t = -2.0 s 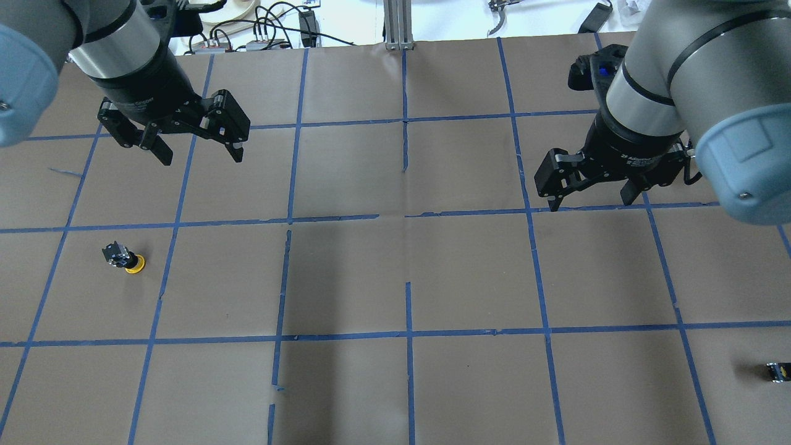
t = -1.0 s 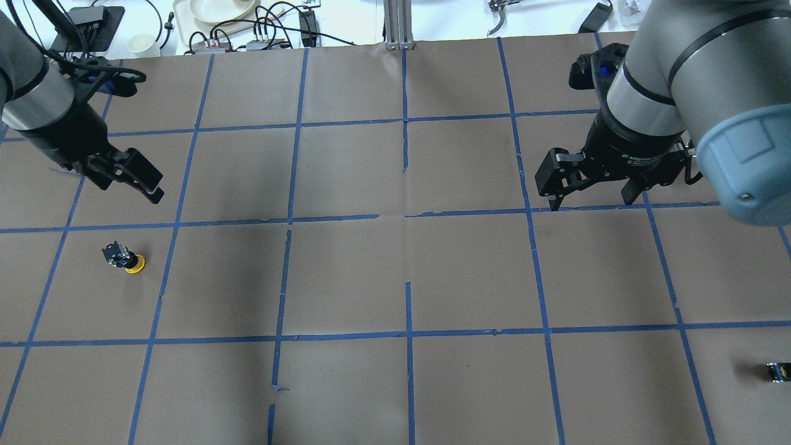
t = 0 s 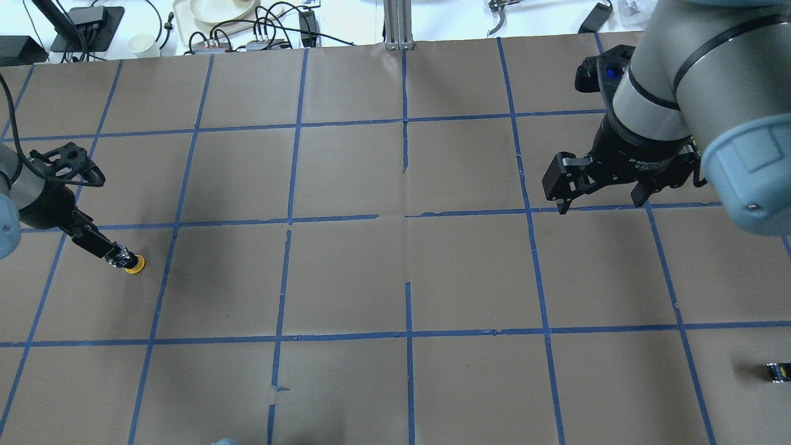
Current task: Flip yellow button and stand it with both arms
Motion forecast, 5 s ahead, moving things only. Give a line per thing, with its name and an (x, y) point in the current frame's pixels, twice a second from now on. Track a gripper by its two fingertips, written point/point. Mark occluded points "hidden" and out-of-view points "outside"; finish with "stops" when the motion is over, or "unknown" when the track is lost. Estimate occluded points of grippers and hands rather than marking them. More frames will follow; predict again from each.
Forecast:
yellow push button: (124, 258) (124, 258) (124, 258) (124, 258) (124, 258) (124, 258) (124, 259) (139, 250) (197, 237) (270, 223) (340, 209)
robot's left gripper: (89, 224)/(116, 251) (105, 224)/(124, 254) (110, 232)/(127, 263) (113, 237)/(129, 267) (114, 239)/(130, 268) (111, 244)/(125, 272) (113, 248)/(123, 268) (122, 241)/(129, 254) (181, 245)/(187, 252) (253, 230)/(252, 227) (334, 215)/(332, 206)
robot's right gripper: (563, 207)/(632, 201) (564, 208)/(633, 203) (564, 209)/(633, 203) (564, 210)/(633, 204) (566, 206)/(635, 201) (578, 200)/(647, 197) (583, 197)/(652, 195) (586, 198)/(657, 196) (590, 198)/(662, 196) (596, 189)/(670, 201) (582, 146)/(637, 190)

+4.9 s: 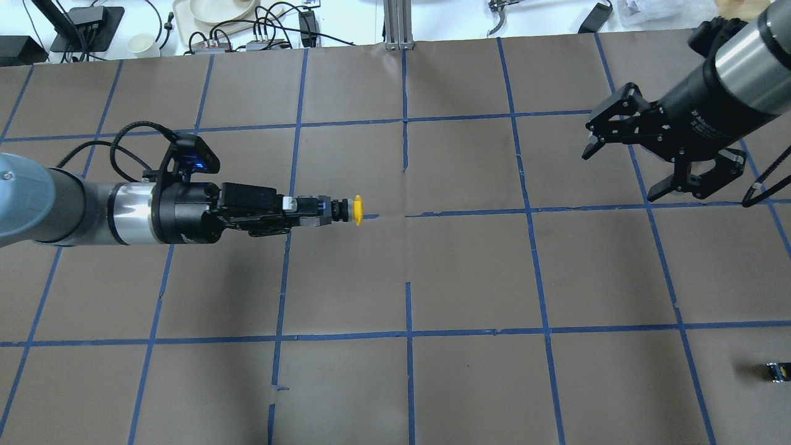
yellow push button: (334, 210) (388, 203) (431, 198) (437, 198) (438, 198) (438, 199) (439, 200) (440, 199) (474, 168) (573, 176) (675, 200)
robot's left gripper: (323, 216)/(320, 207) (389, 206)/(387, 195) (420, 209)/(420, 197) (424, 208)/(423, 196) (424, 208)/(424, 196) (424, 208)/(424, 196) (425, 209)/(424, 197) (424, 210)/(423, 193) (407, 206)/(402, 169) (339, 176)/(335, 130) (276, 207)/(288, 183)
robot's right gripper: (587, 155)/(646, 194) (543, 96)/(569, 167) (504, 149)/(525, 220) (475, 169)/(497, 237) (448, 168)/(473, 234) (445, 173)/(466, 230) (443, 187)/(453, 217) (444, 186)/(454, 215) (466, 159)/(476, 189) (571, 150)/(587, 173) (678, 187)/(700, 191)

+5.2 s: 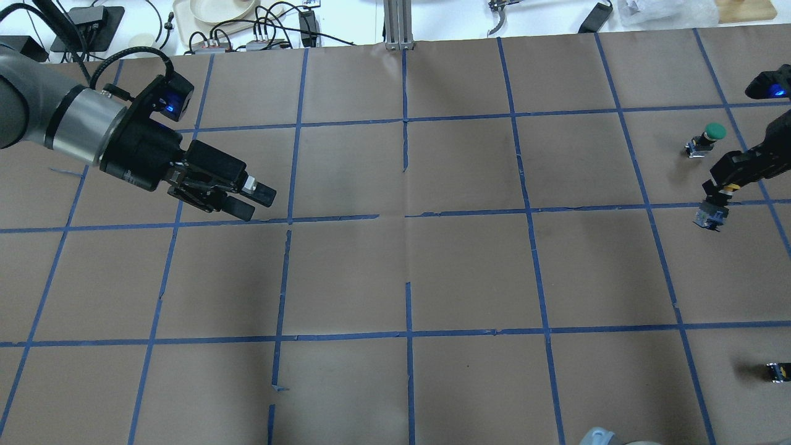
yellow push button: (716, 208) (722, 209) (729, 211) (735, 214) (734, 223) (734, 232) (737, 237) stops
robot's left gripper: (256, 214)/(275, 199) (218, 211)/(250, 211) (196, 200)/(244, 209) (172, 188)/(232, 188) (142, 168)/(208, 167) (150, 169)/(214, 166) (159, 168)/(222, 166) (146, 165)/(212, 164) (147, 167)/(213, 163) (147, 165)/(213, 160) (145, 160)/(211, 155)
robot's right gripper: (708, 188)/(727, 186) (719, 196)/(736, 185) (724, 204)/(744, 193) (728, 203)/(746, 189) (723, 217)/(738, 203) (729, 224)/(745, 209) (735, 236)/(773, 206) (746, 217)/outside (734, 173)/outside (661, 134)/(738, 134) (581, 173)/(652, 171)

